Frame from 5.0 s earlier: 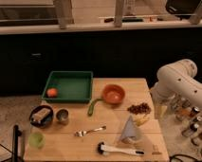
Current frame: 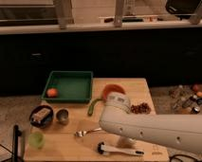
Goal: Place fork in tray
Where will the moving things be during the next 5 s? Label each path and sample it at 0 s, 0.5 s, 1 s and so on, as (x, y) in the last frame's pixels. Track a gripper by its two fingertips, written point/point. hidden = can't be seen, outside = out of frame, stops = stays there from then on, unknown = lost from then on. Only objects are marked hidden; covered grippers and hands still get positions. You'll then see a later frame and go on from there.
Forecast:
robot's right gripper: (133, 139)/(115, 117) (133, 140)/(115, 119) (134, 142)/(115, 121) (131, 143)/(112, 123) (130, 144)/(110, 125) (131, 145)/(110, 126) (131, 145)/(109, 128) (131, 146)/(109, 129) (131, 147)/(108, 131) (130, 148)/(107, 133) (130, 148)/(107, 134)

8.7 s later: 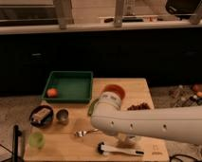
robot's right gripper: (122, 142)/(98, 131) (118, 138)/(95, 126) (113, 136)/(91, 122) (107, 133)/(88, 117) (99, 133)/(83, 116) (94, 136)/(80, 119) (94, 140)/(81, 122) (93, 142)/(80, 124) (92, 142)/(80, 124) (89, 138)/(83, 130) (87, 134)/(86, 133)

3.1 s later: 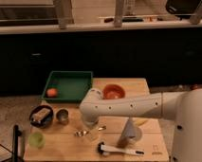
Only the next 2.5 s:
robot's right gripper: (93, 141)/(80, 123) (92, 142)/(80, 124) (92, 141)/(81, 125) (88, 137)/(84, 131) (87, 134)/(87, 133) (88, 134)/(87, 133)

